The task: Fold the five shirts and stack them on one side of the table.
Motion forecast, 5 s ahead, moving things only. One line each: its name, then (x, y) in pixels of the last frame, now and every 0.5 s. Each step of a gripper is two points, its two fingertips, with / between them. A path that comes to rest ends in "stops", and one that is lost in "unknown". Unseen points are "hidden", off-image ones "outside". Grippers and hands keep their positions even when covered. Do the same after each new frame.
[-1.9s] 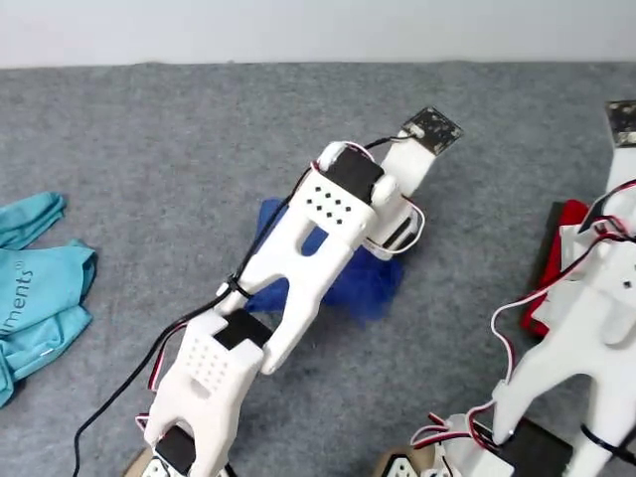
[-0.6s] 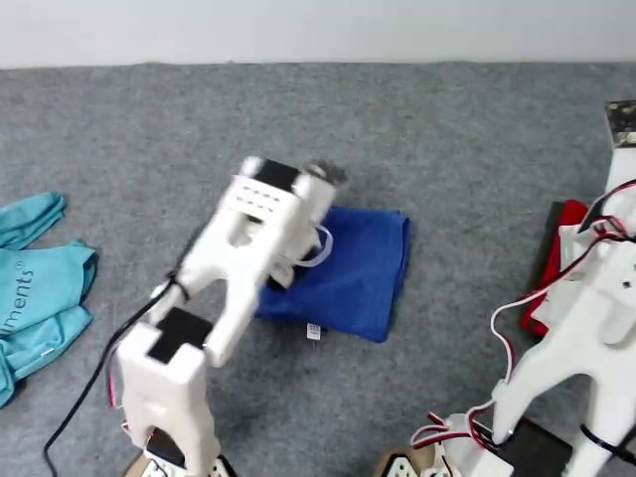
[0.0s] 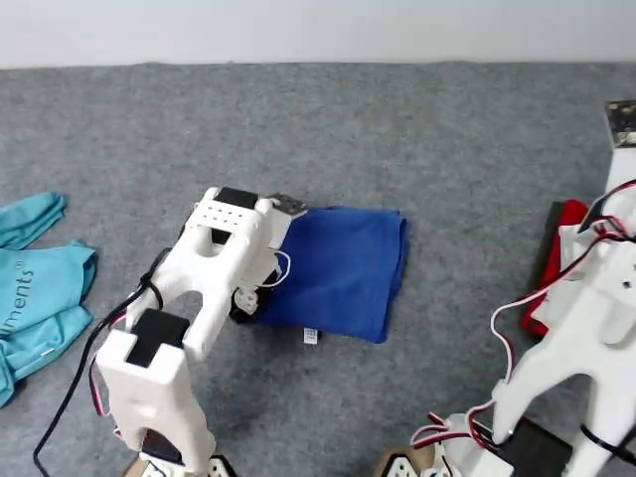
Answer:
folded dark blue shirt: (323, 269) (323, 269) (323, 269) (323, 269) (323, 269) (323, 269) (323, 269) (322, 266) (327, 259) stops
left gripper: (240, 319)/(249, 321) (238, 243)/(250, 240) (243, 226)/(254, 223) (247, 209)/(258, 207) (210, 212)/(222, 211) (147, 230)/(159, 228) (84, 247)/(97, 246) (59, 254)/(72, 252) stops
right gripper: (564, 296)/(576, 300) (564, 296)/(576, 300) (559, 297)/(571, 301) (555, 299)/(566, 302) (515, 284)/(527, 286) (452, 258)/(465, 259) (389, 232)/(403, 231) (373, 216)/(384, 215) (388, 209)/(397, 208) (371, 209)/(383, 208) (348, 221)/(364, 218)

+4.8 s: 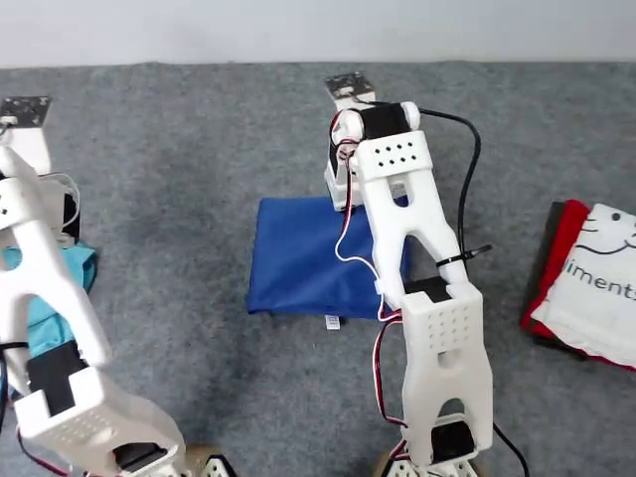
folded dark blue shirt: (331, 256) (331, 256) (350, 251) (396, 238) (410, 220) (412, 215) (412, 215) (412, 215) (413, 215) (416, 212) (459, 217)
right gripper: (349, 212)/(363, 210) (348, 235)/(365, 231) (371, 240)/(389, 236) (433, 218)/(443, 214) (448, 199)/(457, 194) (448, 180)/(459, 176) (409, 166)/(428, 170) (393, 182)/(417, 193) (406, 202)/(428, 214) (418, 209)/(430, 218) (464, 212)/(472, 217)

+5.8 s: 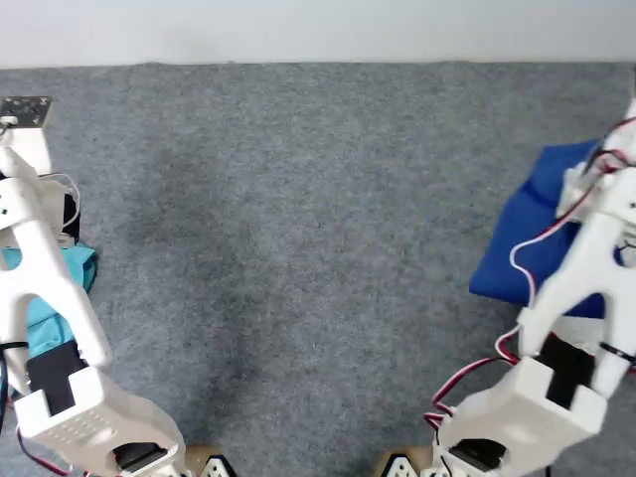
folded dark blue shirt: (566, 236) (580, 248) (593, 261) (606, 273) (606, 273) (608, 275) (613, 277) stops
left gripper: (60, 256)/(73, 254) (59, 257)/(72, 255) (58, 258)/(71, 256) (58, 258)/(71, 256) (58, 258)/(71, 256) (58, 258)/(71, 256) (58, 258)/(71, 256) (58, 258)/(71, 256) (45, 263)/(59, 261) (21, 288)/(64, 287) (59, 289)/(106, 290)
right gripper: (579, 223)/(588, 227) (597, 240)/(604, 244) (614, 256)/(619, 262) (632, 273)/(634, 279) (632, 268)/(634, 275) outside outside (608, 242)/(626, 255) (599, 224)/(618, 236) (571, 238)/(589, 247) (544, 276)/(561, 283)

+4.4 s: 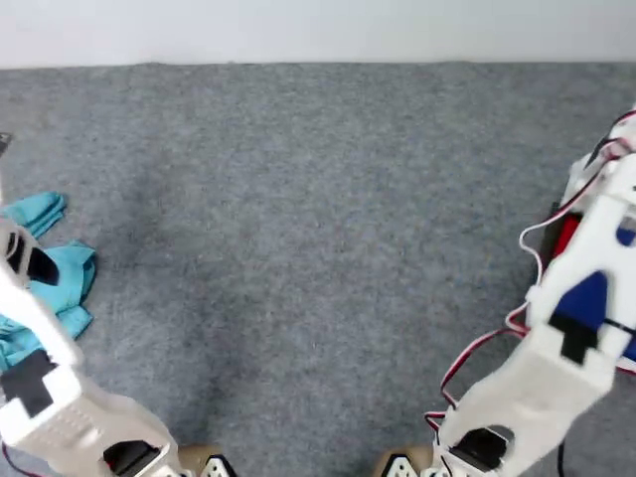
teal printed shirt: (28, 295) (28, 295) (47, 286) (86, 273) (187, 251) (207, 253) stops
left gripper: (15, 284)/(56, 283) (46, 302)/(97, 303) (114, 237)/(141, 236) (200, 183)/(208, 182) (326, 180)/(337, 182) (294, 191)/(325, 190) (138, 267)/(174, 265) (77, 337)/(106, 340) (59, 374)/(83, 380) (65, 375)/(88, 383) (73, 373)/(87, 381)
right gripper: (577, 229)/(596, 238) (544, 276)/(560, 283) (545, 273)/(561, 280) (547, 271)/(561, 278) (547, 271)/(561, 278) (547, 272)/(562, 279) (535, 300)/(550, 306) (528, 313)/(543, 319) (525, 318)/(540, 324) stops

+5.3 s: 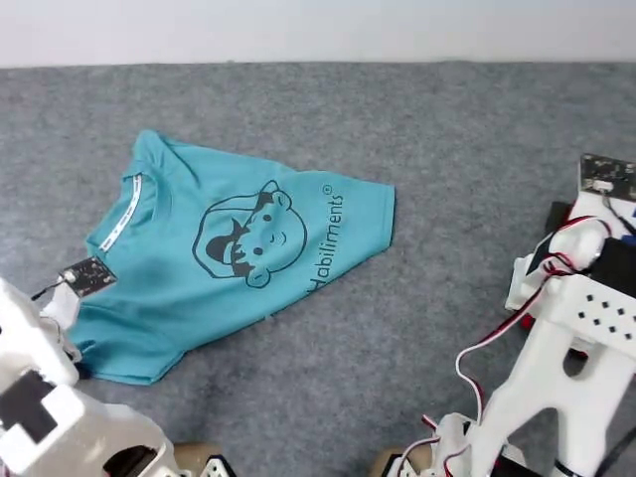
teal printed shirt: (206, 253) (204, 247) (192, 252) (179, 254) (167, 250) (155, 242) (156, 243) (158, 246) (159, 247) (162, 245) (180, 252)
left gripper: (77, 370)/(84, 376) (48, 340)/(52, 346) (21, 348)/(26, 354) (10, 356)/(15, 362) (13, 357)/(18, 363) (15, 358)/(20, 364) (16, 358)/(21, 364) (23, 361)/(28, 367) stops
right gripper: (528, 320)/(543, 326) (467, 302)/(483, 302) (385, 295)/(401, 290) (331, 274)/(344, 268) (289, 243)/(300, 236) (251, 221)/(262, 215) (242, 231)/(254, 223) (247, 247)/(259, 240) (251, 252)/(260, 247) (266, 246)/(274, 242) (320, 262)/(331, 257)

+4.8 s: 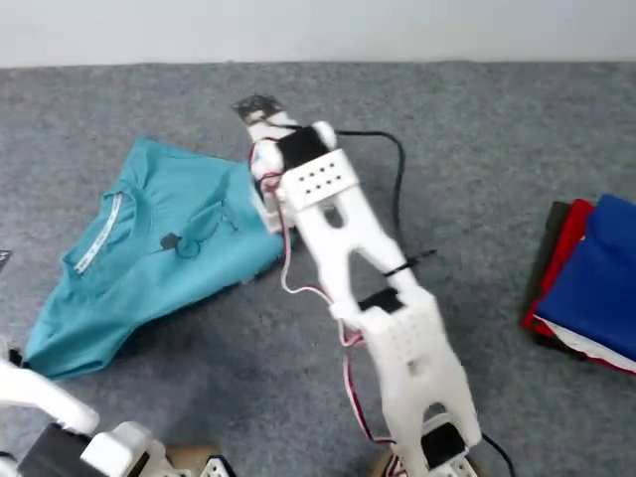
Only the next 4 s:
teal printed shirt: (166, 243) (189, 260) (193, 268) (196, 270) (197, 270) (198, 271) (191, 268) (189, 263) (189, 263)
left gripper: (23, 361)/(28, 367) (24, 360)/(30, 365) (23, 360)/(30, 365) (36, 369)/(44, 373) (46, 376)/(55, 380) (52, 379)/(61, 383) (53, 380)/(62, 384) (61, 379)/(70, 383) (64, 378)/(73, 382)
right gripper: (285, 241)/(294, 236) (340, 288)/(352, 282) (346, 325)/(358, 319) (315, 365)/(329, 358) (285, 385)/(299, 379) (271, 376)/(281, 371) (290, 315)/(298, 310) (284, 271)/(293, 265) (270, 283)/(281, 275)

